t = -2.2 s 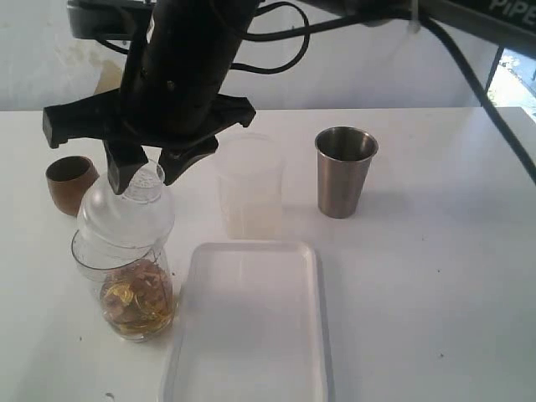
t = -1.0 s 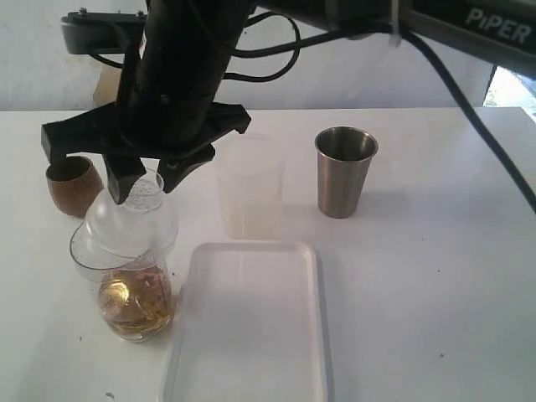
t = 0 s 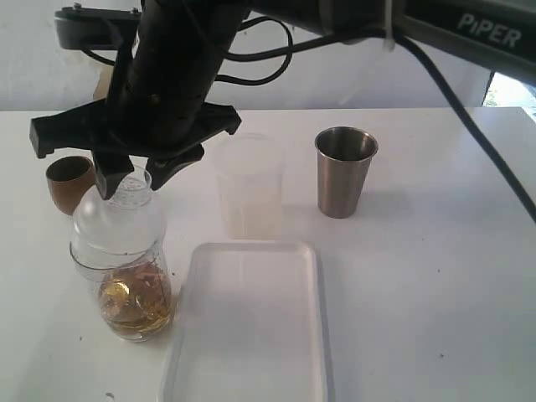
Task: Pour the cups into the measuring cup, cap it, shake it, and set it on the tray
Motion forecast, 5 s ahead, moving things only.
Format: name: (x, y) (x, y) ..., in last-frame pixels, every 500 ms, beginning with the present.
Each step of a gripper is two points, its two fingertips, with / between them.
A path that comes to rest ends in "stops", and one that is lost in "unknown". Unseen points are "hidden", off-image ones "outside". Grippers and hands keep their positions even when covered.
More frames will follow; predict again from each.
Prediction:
clear domed strainer lid: (120, 217) (118, 221) (116, 224) (116, 224) (116, 224) (116, 224) (116, 225) (115, 227) (113, 231) (107, 237) (106, 237)
robot's right gripper: (105, 192)/(150, 184) (104, 193)/(151, 184) (89, 186)/(140, 180) (79, 174)/(130, 169) (122, 126)/(136, 124) (143, 185)/(143, 185) (117, 188)/(117, 188) (110, 191)/(110, 191) (102, 206)/(102, 206) (100, 217)/(100, 217) (101, 223)/(101, 223)

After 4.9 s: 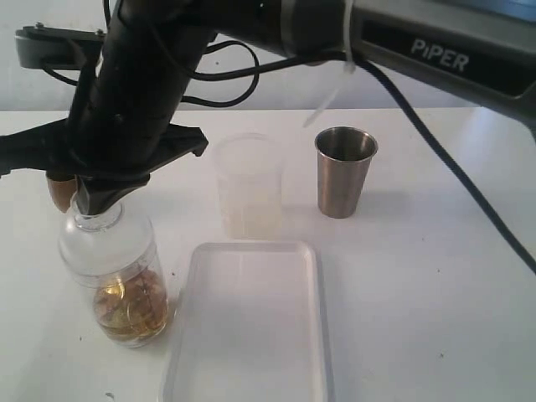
clear domed strainer lid: (106, 237) (106, 237) (110, 235) (113, 233) stops
robot's right gripper: (101, 222)/(101, 222) (98, 216)/(98, 216) (88, 196)/(105, 193) (82, 170)/(103, 167) (121, 24)/(121, 24) outside outside outside outside outside outside

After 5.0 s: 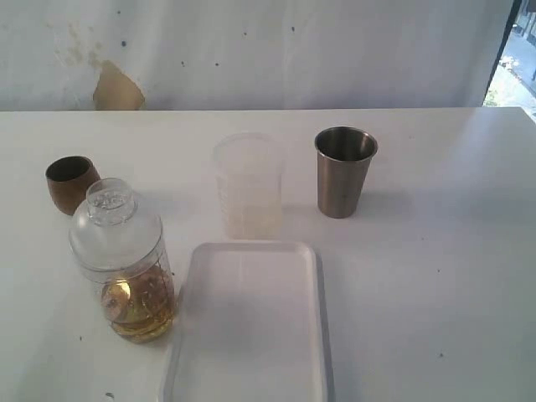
robot's left gripper: outside outside outside outside (25, 88)/(25, 88) (112, 184)/(112, 184) (105, 192)/(105, 192) (115, 201)/(115, 202) (115, 199)/(115, 199) (135, 188)/(135, 188) (126, 188)/(141, 205)

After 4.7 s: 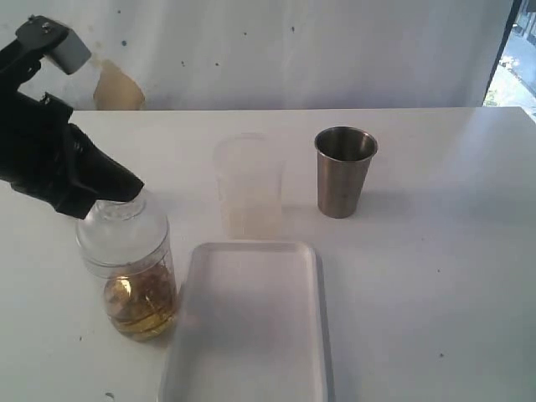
clear domed strainer lid: (122, 227) (119, 223) (118, 224) (119, 224) (119, 224) (119, 224) (116, 222) (114, 221) (109, 224) (104, 228) (100, 232)
clear shaker cup with amber contents: (130, 281) (128, 276) (128, 276) (128, 276) (128, 276) (128, 276) (127, 276) (125, 276) (120, 278) (115, 282) (111, 285)
robot's left gripper: (134, 189)/(136, 191) (124, 191)/(139, 210) (120, 173)/(135, 194) (114, 151)/(137, 185) (96, 139)/(103, 153) (100, 167)/(100, 167) (104, 170)/(104, 170) (101, 178)/(101, 178) (99, 179)/(99, 179) (92, 161)/(109, 190) (23, 66)/(55, 101)

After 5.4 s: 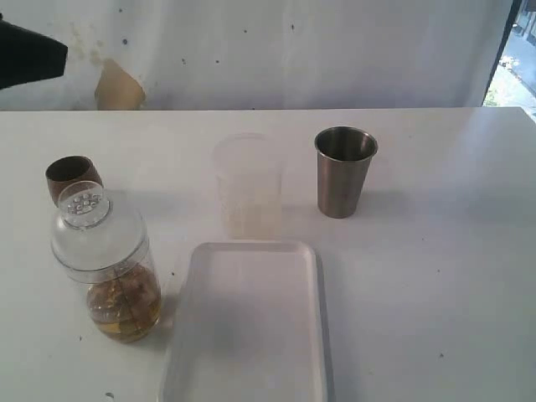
clear domed strainer lid: (100, 232) (100, 232) (100, 232) (100, 232) (100, 232) (100, 232) (100, 232) (100, 232) (105, 229) (129, 209) (157, 184)
clear shaker cup with amber contents: (111, 285) (111, 285) (111, 285) (111, 285) (111, 285) (111, 285) (111, 285) (111, 285) (115, 281) (141, 265) (172, 245)
robot's left gripper: (0, 23)/(57, 53) outside/(4, 84) outside/(71, 245) outside/(73, 322) (42, 269)/(113, 322) (56, 268)/(129, 311) (93, 254)/(163, 292) (95, 245)/(166, 281) (101, 246)/(171, 284) (122, 233)/(179, 264) (130, 217)/(187, 247)

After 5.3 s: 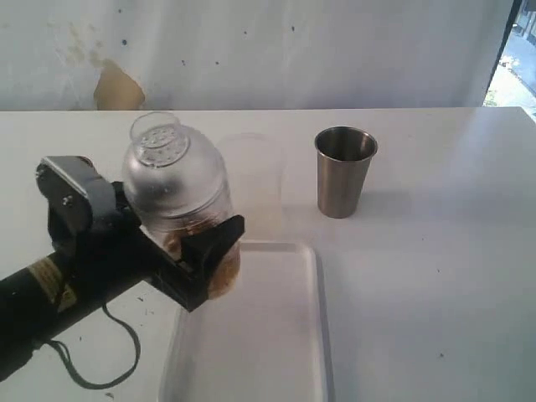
clear domed strainer lid: (174, 169) (271, 154) (356, 172) (394, 210) (397, 219) (397, 219) (396, 219) (395, 217) (393, 215) (391, 214) (388, 213)
clear shaker cup with amber contents: (191, 233) (279, 225) (356, 241) (388, 269) (388, 271) (388, 271) (388, 271) (387, 271) (387, 271) (385, 270) (381, 268)
robot's left gripper: (185, 186)/(238, 224) (281, 166)/(327, 208) (369, 196)/(416, 242) (390, 221)/(431, 274) (390, 227)/(429, 283) (389, 225)/(431, 286) (387, 228)/(431, 297) (388, 231)/(430, 303) (383, 219)/(422, 290) (335, 216)/(373, 283) (283, 189)/(324, 263)

